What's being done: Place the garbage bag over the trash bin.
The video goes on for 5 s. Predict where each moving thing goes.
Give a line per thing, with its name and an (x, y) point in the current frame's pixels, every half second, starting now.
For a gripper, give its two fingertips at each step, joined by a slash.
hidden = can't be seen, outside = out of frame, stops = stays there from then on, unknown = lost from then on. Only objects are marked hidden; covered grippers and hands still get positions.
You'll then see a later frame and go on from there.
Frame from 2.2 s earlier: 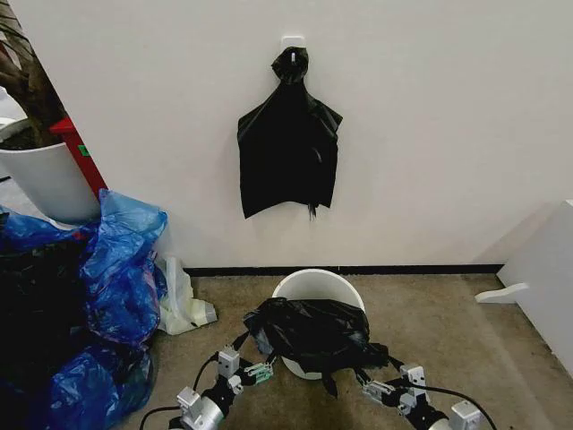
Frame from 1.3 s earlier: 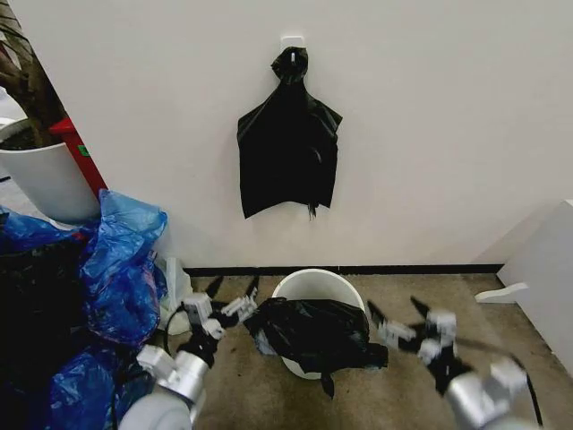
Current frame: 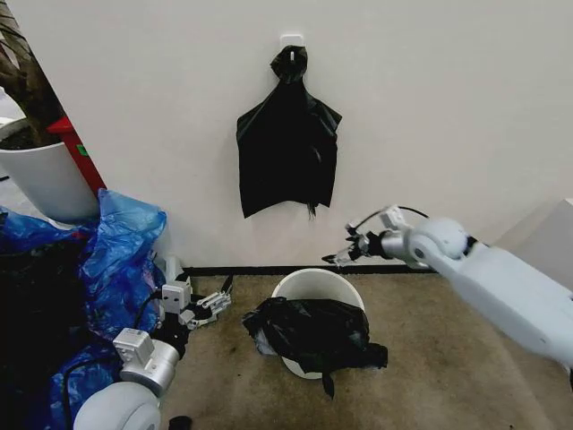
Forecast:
black garbage bag: (313, 335) (313, 335) (313, 333) (312, 330) (310, 331) (301, 323) (305, 314) (313, 294) (314, 306) (310, 315) (305, 318)
white trash bin: (318, 322) (318, 322) (317, 322) (316, 321) (315, 319) (313, 311) (322, 310) (333, 297) (335, 309) (332, 317) (328, 320)
robot's left gripper: (191, 270)/(229, 275) (192, 264)/(231, 267) (194, 264)/(233, 267) (196, 262)/(235, 264) (195, 261)/(235, 263) (194, 262)/(232, 262) (186, 265)/(223, 262) (172, 266)/(208, 257) (165, 269)/(199, 257) (168, 268)/(202, 256) (169, 266)/(204, 254)
robot's right gripper: (343, 240)/(323, 257) (334, 261)/(320, 282) (331, 275)/(317, 294) (322, 280)/(315, 290) (321, 285)/(321, 285) (330, 272)/(330, 272) (347, 299)/(347, 299) (369, 295)/(369, 295) (378, 308)/(378, 308) (366, 317)/(366, 317) (365, 325)/(358, 321)

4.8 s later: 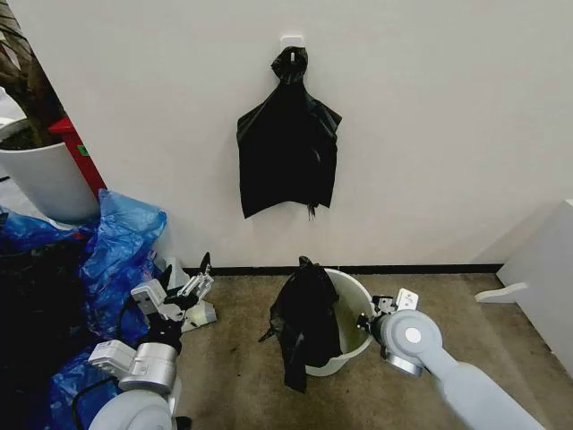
black garbage bag: (305, 319) (305, 317) (305, 316) (305, 316) (305, 316) (309, 314) (314, 311) (313, 313) stops
robot's left gripper: (170, 267)/(204, 256) (169, 266)/(204, 254) (169, 266)/(204, 254) (170, 271)/(205, 261) (183, 271)/(217, 263) (191, 271)/(225, 264) (213, 278)/(248, 279) (257, 273)/(289, 277) (266, 277)/(298, 283) (271, 289)/(303, 294) (281, 298)/(307, 303)
robot's right gripper: (363, 323)/(362, 322) (378, 320)/(360, 313) (389, 294)/(356, 284) (327, 282)/(293, 280) (330, 293)/(296, 296) (361, 296)/(327, 301) (376, 293)/(340, 296) (390, 274)/(353, 278) (410, 280)/(373, 282) (413, 282)/(376, 282) (420, 290)/(382, 287)

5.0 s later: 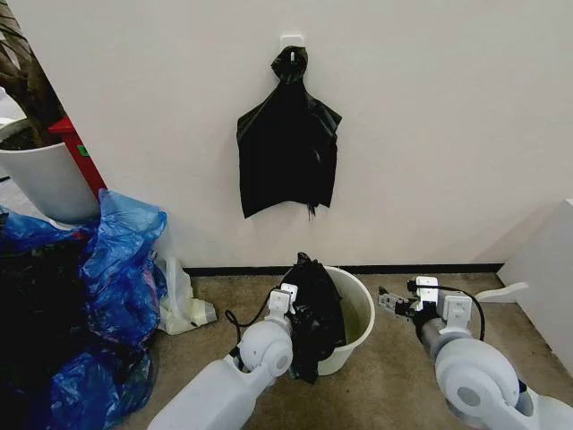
black garbage bag: (313, 316) (310, 310) (306, 304) (303, 298) (308, 289) (311, 286) (312, 284) (315, 278) (315, 274) stops
white trash bin: (328, 319) (324, 313) (321, 307) (317, 301) (324, 289) (325, 287) (326, 287) (324, 287) (320, 288) (314, 289) (312, 293)
robot's left gripper: (281, 298)/(307, 303) (290, 304)/(299, 305) (289, 305)/(291, 305) (278, 285)/(279, 285) (282, 269)/(284, 269) (287, 267)/(289, 267) (286, 266)/(288, 266) (286, 268)/(288, 268) (273, 265)/(274, 265) (256, 264)/(257, 264) (262, 265)/(264, 265)
robot's right gripper: (420, 290)/(382, 287) (421, 288)/(382, 285) (420, 288)/(382, 285) (395, 273)/(358, 273) (361, 268)/(326, 267) (342, 276)/(306, 277) (346, 276)/(328, 277) (346, 276)/(346, 276) (374, 272)/(373, 272) (375, 283)/(375, 283) (363, 285)/(363, 285)

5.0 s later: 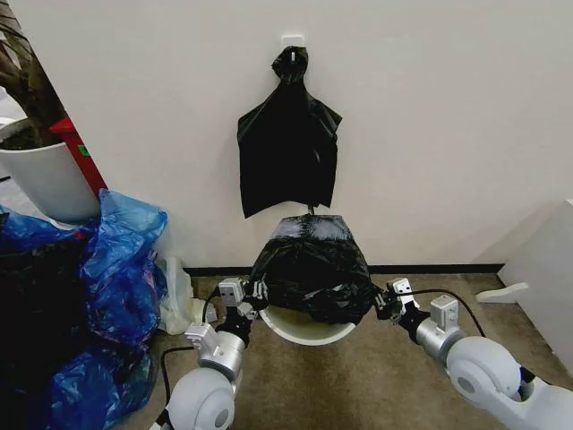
black garbage bag: (312, 273) (306, 274) (302, 278) (305, 274) (309, 271) (310, 269) (309, 268) (308, 268) (310, 271) (311, 275) (303, 281)
white trash bin: (312, 293) (301, 292) (299, 292) (302, 290) (306, 289) (307, 285) (303, 279) (301, 272) (307, 269) (309, 267) (299, 270)
robot's left gripper: (262, 265)/(264, 265) (252, 274)/(254, 274) (252, 276)/(254, 276) (256, 266)/(258, 266) (262, 258)/(263, 258) (263, 257)/(265, 257) (261, 257)/(263, 257) (249, 251)/(251, 251) (254, 250)/(256, 250) (255, 253)/(257, 252) (247, 252)/(249, 252)
robot's right gripper: (363, 285)/(363, 285) (378, 270)/(364, 275) (378, 276)/(343, 279) (350, 265)/(315, 281) (346, 280)/(316, 304) (338, 285)/(325, 296) (330, 295)/(330, 295) (313, 338)/(313, 338) (303, 360)/(303, 360) (323, 348)/(323, 348) (327, 349)/(316, 360)

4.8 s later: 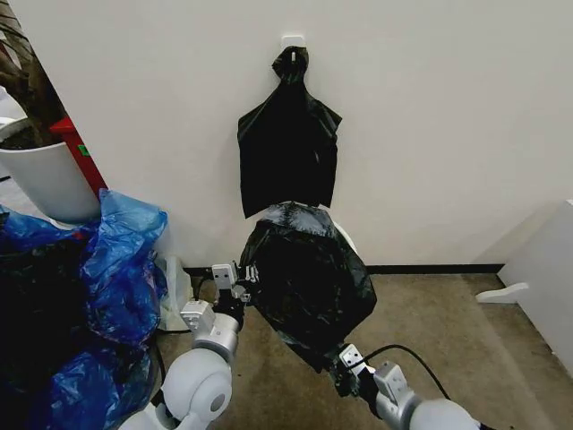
black garbage bag: (307, 280) (297, 281) (300, 286) (308, 292) (313, 296) (317, 297) (329, 298) (338, 301) (344, 305) (348, 311) (335, 312)
white trash bin: (303, 268) (294, 272) (298, 278) (305, 284) (310, 287) (314, 288) (326, 292) (337, 299) (344, 306) (348, 311) (335, 313)
robot's left gripper: (252, 252)/(254, 252) (242, 253)/(243, 253) (245, 260)/(247, 260) (261, 260)/(263, 261) (265, 258)/(267, 258) (266, 257)/(268, 257) (276, 260)/(278, 261) (283, 259)/(285, 260) (296, 265)/(297, 266) (305, 269)/(307, 270) (289, 270)/(290, 271)
robot's right gripper: (323, 350)/(319, 353) (338, 332)/(316, 350) (367, 279)/(330, 294) (346, 235)/(313, 244) (341, 241)/(323, 243) (339, 242)/(339, 242) (359, 221)/(359, 221) (371, 231)/(370, 231) (369, 238)/(369, 238) (368, 250)/(368, 250) (378, 242)/(369, 248)

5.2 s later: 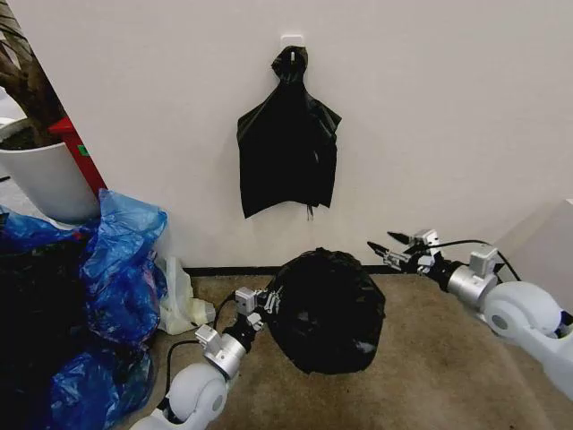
black garbage bag: (325, 311) (308, 289) (301, 278) (299, 269) (304, 268) stops
white trash bin: (325, 313) (309, 292) (303, 283) (303, 277) (307, 276) (307, 277) (305, 277) (309, 274) (310, 269) stops
robot's left gripper: (283, 276)/(284, 276) (261, 278)/(262, 278) (252, 278)/(253, 277) (254, 275)/(255, 274) (260, 274)/(261, 274) (259, 274)/(260, 274) (257, 274)/(258, 274) (260, 273)/(260, 272) (263, 271)/(264, 270) (259, 268)/(259, 267) (257, 268)/(258, 267)
robot's right gripper: (385, 235)/(371, 243) (378, 241)/(353, 240) (363, 272)/(349, 256) (359, 289)/(351, 277) (355, 287)/(347, 276) (349, 284)/(345, 280) (349, 289)/(349, 289) (353, 297)/(353, 297) (358, 307)/(357, 307) (385, 331)/(371, 336) (372, 321)/(355, 310)

